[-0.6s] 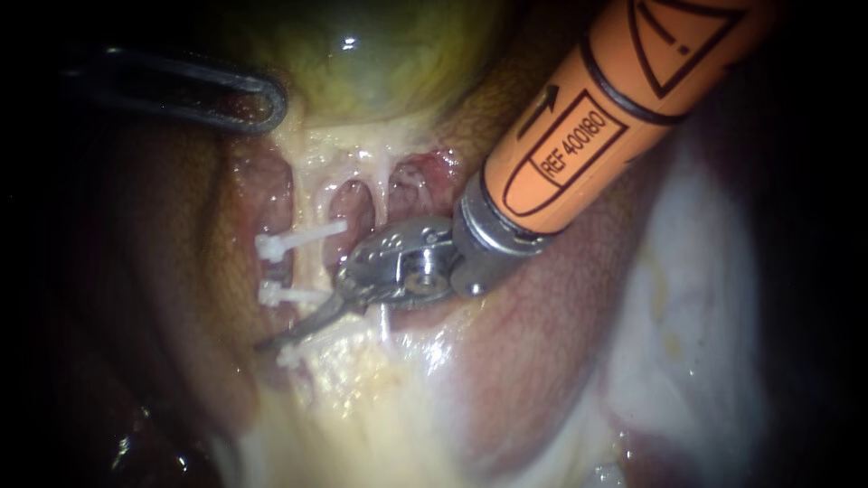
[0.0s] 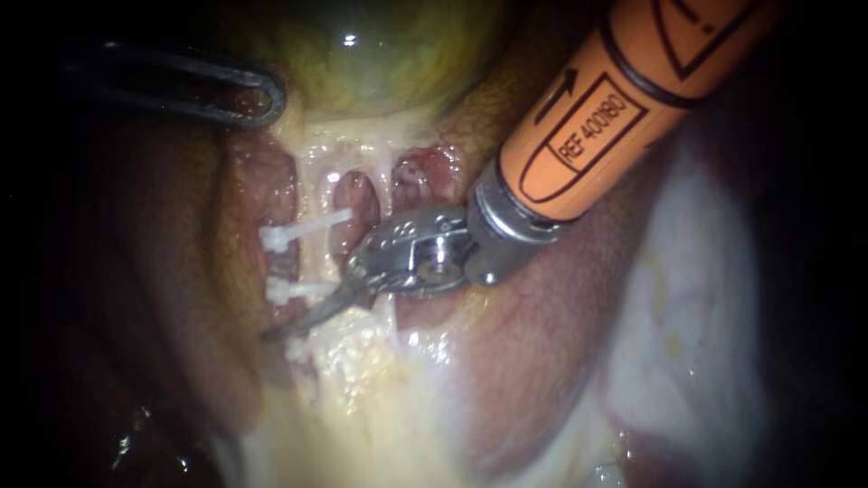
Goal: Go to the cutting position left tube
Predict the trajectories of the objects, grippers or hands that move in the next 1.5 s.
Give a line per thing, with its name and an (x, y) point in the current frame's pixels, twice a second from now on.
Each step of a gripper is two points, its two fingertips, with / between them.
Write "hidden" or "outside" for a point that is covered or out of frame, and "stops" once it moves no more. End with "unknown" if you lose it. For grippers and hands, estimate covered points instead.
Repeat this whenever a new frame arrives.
right gripper: (262, 338)/(271, 339) (279, 305)/(289, 305) (276, 304)/(269, 280) (273, 303)/(248, 254)

